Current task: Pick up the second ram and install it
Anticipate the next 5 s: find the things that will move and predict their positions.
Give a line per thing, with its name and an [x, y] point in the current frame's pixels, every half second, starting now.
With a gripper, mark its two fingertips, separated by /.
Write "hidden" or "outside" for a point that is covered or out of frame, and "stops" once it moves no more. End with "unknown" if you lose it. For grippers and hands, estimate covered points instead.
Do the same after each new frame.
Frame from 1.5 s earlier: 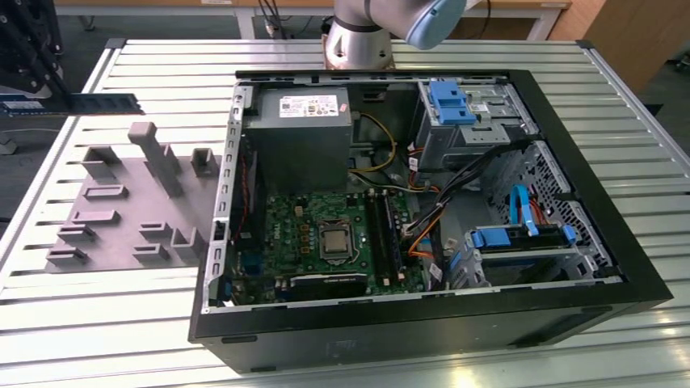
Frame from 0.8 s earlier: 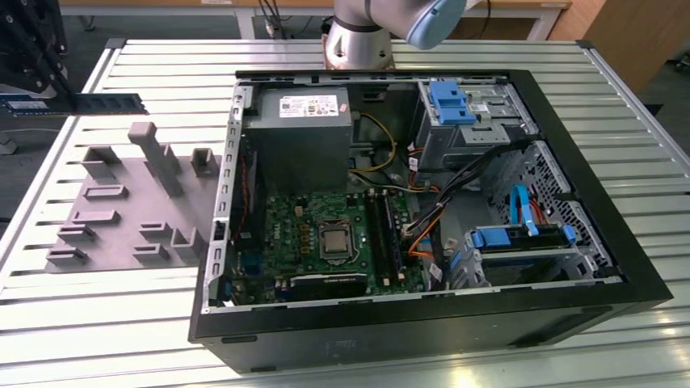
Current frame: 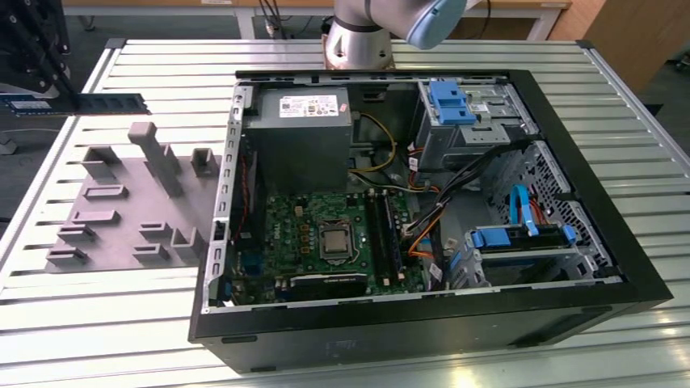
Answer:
RAM stick: [73, 105] [78, 105] [82, 105] [87, 105] [91, 105] [94, 104] [98, 104] [103, 103] [109, 103] [115, 103] [121, 103]
gripper: [78, 121]/[76, 124] [83, 121]/[82, 124] [88, 121]/[86, 124] [91, 121]/[90, 124] [95, 121]/[94, 124] [99, 121]/[97, 124] [102, 121]/[101, 124] [103, 121]/[101, 124] [106, 121]/[105, 124] [109, 121]/[108, 124] [122, 120]/[121, 123]

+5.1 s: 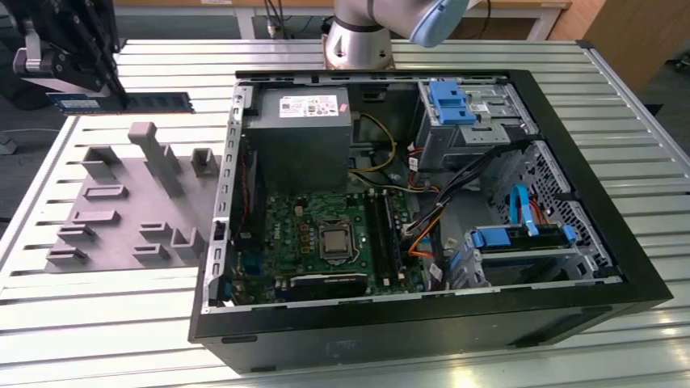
RAM stick: [122, 103] [125, 103] [128, 103] [129, 103] [130, 103] [131, 103] [134, 103] [138, 103] [144, 102] [151, 102] [153, 102]
gripper: [123, 120]/[122, 123] [127, 120]/[126, 123] [129, 120]/[128, 123] [130, 120]/[129, 123] [131, 120]/[130, 123] [131, 120]/[130, 123] [135, 120]/[134, 123] [140, 120]/[139, 123] [149, 120]/[148, 123] stops

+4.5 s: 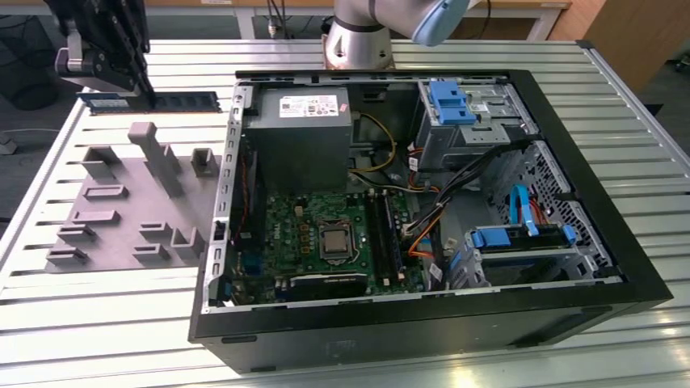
RAM stick: [151, 102] [153, 102] [156, 102] [158, 102] [164, 102] [169, 102] [174, 102] stops
gripper: [150, 120]/[149, 122] [153, 120]/[152, 122] [155, 119]/[154, 122] [156, 119]/[155, 122] [158, 119]/[157, 122] [163, 119]/[162, 122] [172, 119]/[171, 122] stops

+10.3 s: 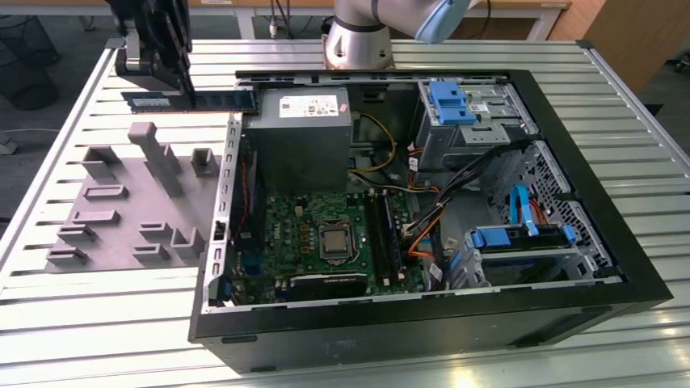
RAM stick: [192, 102] [199, 102] [204, 101] [209, 101] [213, 101] [217, 101] [220, 101] [224, 101] [230, 101] [235, 101] [238, 100]
gripper: [190, 118]/[189, 121] [196, 118]/[195, 121] [201, 118]/[201, 121] [206, 118]/[205, 121] [210, 118]/[210, 121] [212, 118]/[211, 121] [213, 118]/[212, 121] [220, 118]/[220, 120] [226, 117]/[226, 120] [231, 117]/[230, 120] [233, 117]/[233, 120]

